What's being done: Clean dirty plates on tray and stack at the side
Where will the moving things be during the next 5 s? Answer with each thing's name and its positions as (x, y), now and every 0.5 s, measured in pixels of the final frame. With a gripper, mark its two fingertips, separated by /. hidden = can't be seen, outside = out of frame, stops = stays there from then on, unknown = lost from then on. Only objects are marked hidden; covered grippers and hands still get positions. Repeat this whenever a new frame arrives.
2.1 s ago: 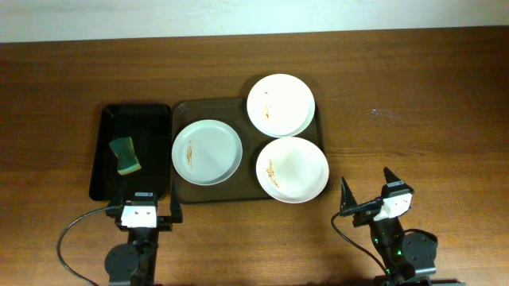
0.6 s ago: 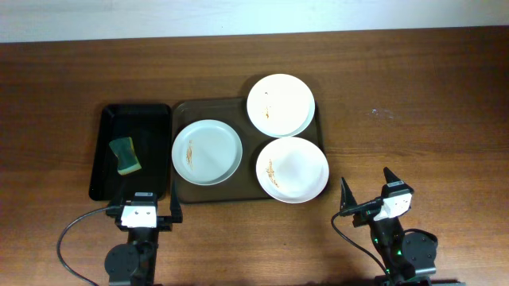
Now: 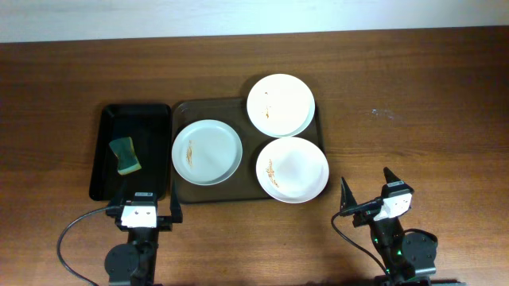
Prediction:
green and yellow sponge: (125, 156) (125, 156) (125, 156) (125, 156) (125, 156) (125, 156) (125, 156) (126, 157) (138, 148) (163, 136) (182, 142)
robot's left gripper: (128, 182)/(172, 182) (127, 182)/(171, 182) (123, 178)/(168, 177) (115, 162)/(162, 160) (111, 101)/(160, 105) (135, 113)/(174, 110) (112, 157)/(132, 145) (122, 157)/(130, 153) (123, 136)/(123, 136) (166, 133)/(166, 133) (183, 132)/(183, 132)
robot's right gripper: (343, 178)/(383, 169) (343, 178)/(383, 169) (339, 179)/(379, 166) (342, 153)/(384, 140) (335, 112)/(376, 101) (277, 112)/(309, 104) (234, 131)/(263, 123) (238, 133)/(268, 124) (238, 131)/(264, 124) (231, 143)/(246, 141) (239, 151)/(240, 151)

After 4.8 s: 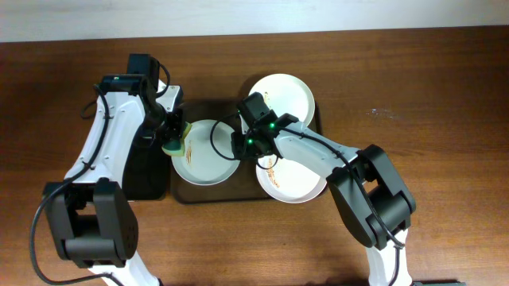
green and yellow sponge: (177, 139) (188, 145) hidden hidden (217, 141) (196, 145) (206, 145) (202, 136) (188, 120) (175, 104) (169, 95)
pale blue plate: (207, 153) (217, 144) (218, 143) (219, 144) (219, 142) (218, 143) (217, 142) (219, 141) (222, 141) (225, 141) (234, 127)
robot's left gripper: (178, 136)/(178, 136) (192, 141)/(192, 141) (208, 139)/(208, 139) (195, 129)/(195, 129) (220, 139)/(220, 139) (193, 141)/(193, 141) (218, 144)/(218, 144) (190, 135)/(190, 135) (180, 93)/(180, 93) (173, 95)/(173, 95) (168, 90)/(168, 90)
robot's right gripper: (235, 151)/(240, 151) (249, 142)/(249, 142) (252, 141)/(252, 141) (252, 141)/(252, 141) (252, 142)/(252, 142) (251, 142)/(251, 142) (251, 142)/(251, 142) (249, 142)/(249, 142) (249, 142)/(251, 142) (249, 147)/(249, 147) (265, 121)/(265, 121)

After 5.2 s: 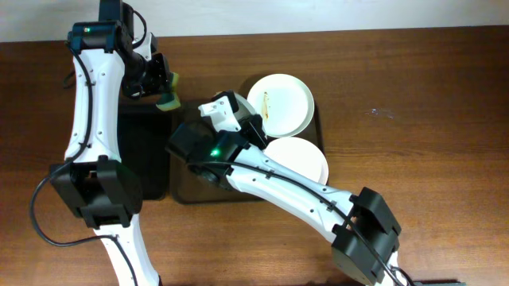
green and yellow sponge: (169, 93) (188, 85) (197, 82) (198, 82) (198, 82) (198, 83) (196, 86) (194, 88) (195, 99) (197, 116) (199, 133)
pale blue plate: (239, 118) (319, 96) (365, 103) (390, 130) stops
pinkish white plate: (292, 170) (292, 170) (292, 170) (292, 170) (292, 171) (280, 173) (225, 158) (217, 153) (216, 150) (215, 144) (214, 137)
robot's left gripper: (168, 90)/(168, 90) (173, 86)/(173, 86) (197, 78)/(197, 78) (197, 78)/(197, 78) (197, 78)/(197, 78) (197, 78)/(197, 78) (195, 82)/(195, 82) (193, 84)/(193, 84) (194, 97)/(194, 97) (206, 147)/(206, 147) (195, 125)/(195, 125)
robot's right gripper: (260, 117)/(260, 117) (301, 110)/(301, 110) (429, 134)/(430, 135) (389, 124)/(407, 136) (319, 173)/(333, 174) (327, 171)/(327, 171) (255, 155)/(255, 155) (245, 140)/(260, 140) (246, 151)/(247, 151) (248, 149)/(248, 149) (247, 146)/(247, 146)

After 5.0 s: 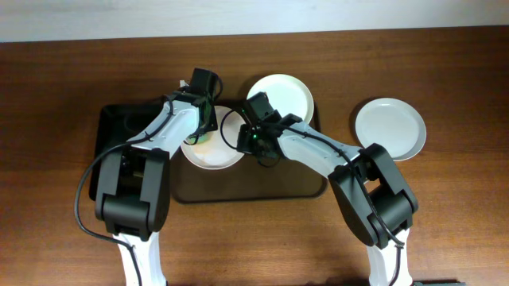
green and yellow sponge: (199, 133) (206, 131) (197, 145) (199, 141) (202, 145) (206, 151) (192, 129) (203, 115) stops
pinkish white plate: (214, 137) (216, 142) (216, 144) (216, 143) (216, 143) (216, 143) (218, 142) (246, 140) (284, 113) (341, 117) (390, 126)
robot's left gripper: (195, 125)/(195, 125) (209, 128)/(209, 128) (201, 142)/(201, 142) (202, 134)/(202, 134) (168, 116)/(168, 116) (209, 146)/(209, 146) (174, 112)/(174, 112) (202, 108)/(202, 108) (202, 102)/(202, 102) stops
robot's right gripper: (247, 146)/(247, 146) (249, 146)/(249, 147) (249, 146)/(249, 146) (249, 146)/(249, 146) (247, 147)/(247, 147) (248, 146)/(248, 146) (247, 147)/(247, 147) (282, 137)/(282, 137) (304, 117)/(304, 117) (405, 114)/(405, 114) (396, 119)/(409, 127)

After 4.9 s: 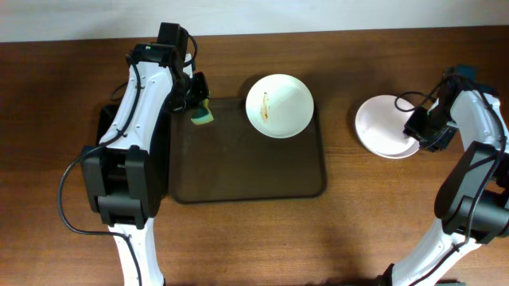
green and yellow sponge: (202, 112) (201, 113) (202, 113) (202, 113) (210, 119) (220, 126) (231, 133) (216, 142) (215, 125) (204, 102) (196, 106)
cream white plate: (281, 106) (283, 107) (288, 111) (272, 112) (261, 119) (249, 126) (236, 133) (235, 136) (233, 134) (231, 134) (258, 127)
robot's left gripper: (201, 104)/(201, 104) (201, 105)/(201, 105) (201, 105)/(201, 105) (201, 105)/(201, 105) (202, 105)/(202, 105) (207, 107)/(207, 107) (238, 128)/(238, 128) (222, 137)/(222, 137) (219, 118)/(219, 118) (210, 107)/(210, 107) (197, 103)/(197, 103)
robot's right gripper: (406, 137)/(419, 145) (305, 111)/(313, 111) (305, 147)/(305, 147) (295, 120)/(309, 122) (266, 135)/(279, 136) (270, 137)/(270, 137) (268, 138)/(269, 138) (267, 138)/(267, 138) (266, 137)/(267, 137) (264, 137)/(264, 137) (288, 129)/(289, 129)

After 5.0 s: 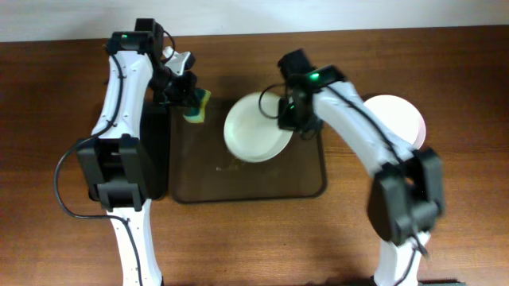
green and yellow sponge: (196, 106) (208, 106) (206, 107) (184, 123) (130, 165) stops
cream white plate: (258, 127) (293, 103) (338, 112) (390, 126) stops
robot's left gripper: (197, 103)/(197, 103) (211, 102)/(211, 102) (210, 102)/(210, 102) (190, 107)/(190, 107) (110, 164)/(143, 149) (143, 106)/(181, 91) (144, 106)/(181, 90) (144, 106)/(181, 90) (141, 115)/(180, 99) (123, 173)/(169, 173) (125, 182)/(170, 181)
robot's right gripper: (288, 129)/(289, 129) (314, 102)/(314, 102) (406, 110)/(406, 110) (404, 124)/(429, 141) (359, 90)/(393, 102) (405, 82)/(461, 90) (371, 139)/(416, 140) (358, 171)/(398, 170) stops

